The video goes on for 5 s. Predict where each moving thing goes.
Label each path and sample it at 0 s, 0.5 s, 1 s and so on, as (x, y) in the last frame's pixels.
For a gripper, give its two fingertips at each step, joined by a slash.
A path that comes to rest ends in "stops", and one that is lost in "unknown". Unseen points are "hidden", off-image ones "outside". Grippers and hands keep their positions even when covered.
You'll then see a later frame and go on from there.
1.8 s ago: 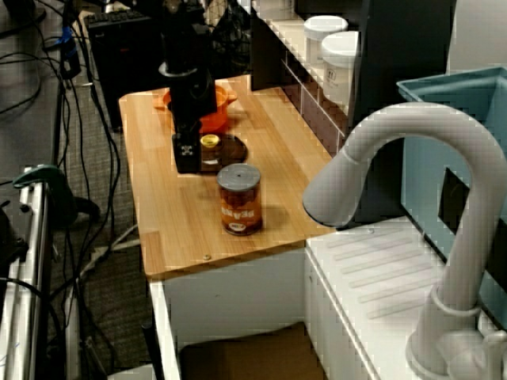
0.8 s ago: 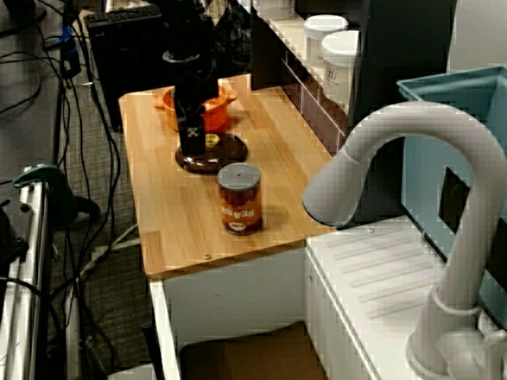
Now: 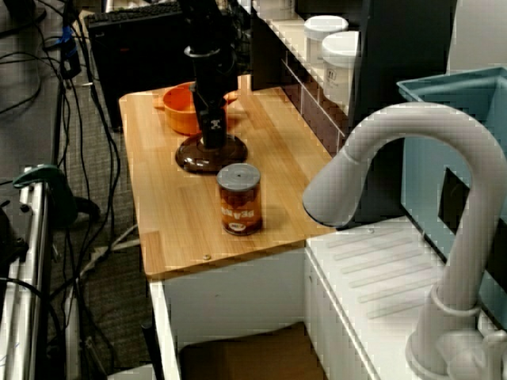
orange pot: (196, 108) (196, 108) (196, 108) (196, 108) (196, 108) (196, 108) (197, 106) (199, 93) (198, 76) (196, 53) (202, 28)
black robot gripper: (215, 146)/(203, 124) (214, 131)/(200, 112) (205, 124)/(192, 107) (203, 126)/(190, 110) (205, 134)/(192, 117) (205, 131)/(197, 120) (205, 122)/(203, 117) (208, 108)/(205, 104) (208, 92)/(204, 87) (205, 67)/(202, 62) (212, 42)/(209, 37)

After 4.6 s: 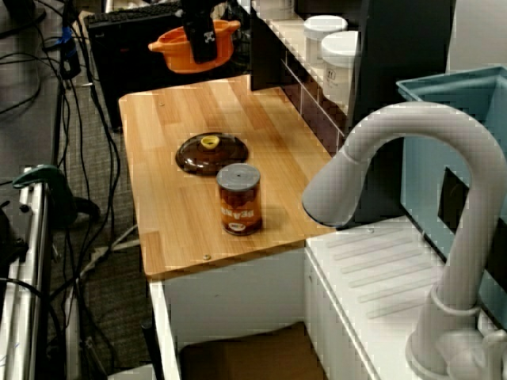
orange pot: (196, 47) (203, 23) (210, 6) (215, 1) (213, 3) (205, 8) (198, 37) (193, 72) (203, 109) (223, 145) (231, 153)
black robot gripper: (205, 60)/(202, 55) (214, 37)/(210, 33) (221, 21)/(217, 16) (224, 17)/(221, 12) (220, 20)/(217, 14) (209, 25)/(207, 20) (198, 59)/(197, 53) (192, 104)/(192, 97) (204, 143)/(204, 136) (227, 186)/(226, 177) (234, 195)/(233, 186)

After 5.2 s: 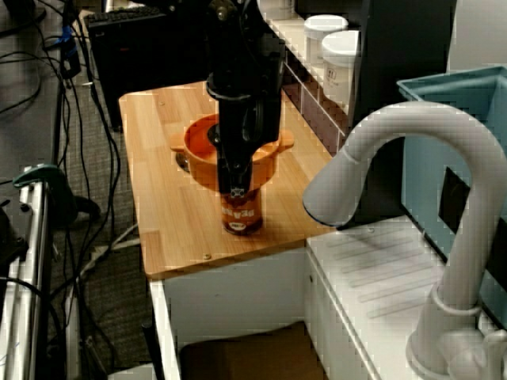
black robot gripper: (235, 196)/(234, 187) (239, 193)/(238, 184) (237, 194)/(236, 185) (233, 202)/(227, 169) (227, 183)/(219, 143) (216, 137)/(209, 105) (208, 121)/(200, 92) (217, 135)/(207, 106) (225, 150)/(215, 120) (231, 157)/(220, 129) (223, 136)/(218, 122)

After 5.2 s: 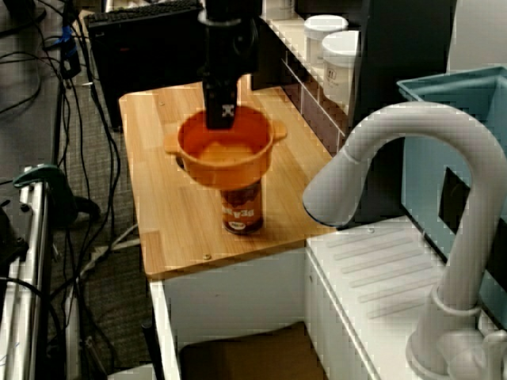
orange pot: (226, 146) (207, 88) (206, 62) (206, 40) (206, 56) (204, 76) (206, 97) (207, 105) stops
black robot gripper: (219, 127)/(218, 120) (202, 74)/(200, 67) (197, 51)/(195, 45) (194, 32)/(191, 27) (192, 49)/(189, 44) (190, 69)/(187, 64) (193, 89)/(189, 83) (198, 89)/(190, 83) (204, 78)/(191, 70) (210, 79)/(193, 68) (217, 118)/(202, 102)

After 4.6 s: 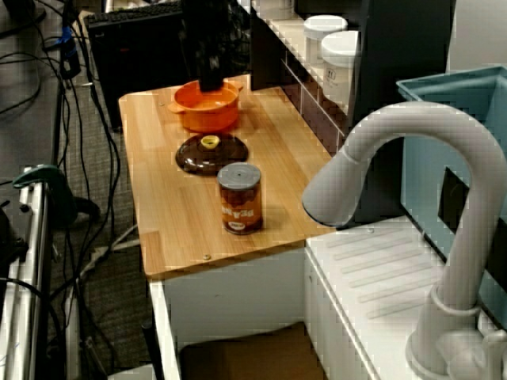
dark lid with yellow knob: (212, 153) (212, 153) (212, 153) (212, 153) (212, 153) (214, 152) (209, 147) (203, 141) (197, 116) (194, 93) (200, 82)
black robot gripper: (212, 89)/(195, 77) (218, 126)/(203, 108) (213, 142)/(200, 123) (208, 155)/(197, 133) (206, 160)/(198, 140) (210, 153)/(205, 141) (205, 145)/(201, 136) (199, 138)/(194, 129) (192, 114)/(187, 105) (188, 89)/(183, 82) (195, 77)/(189, 71)

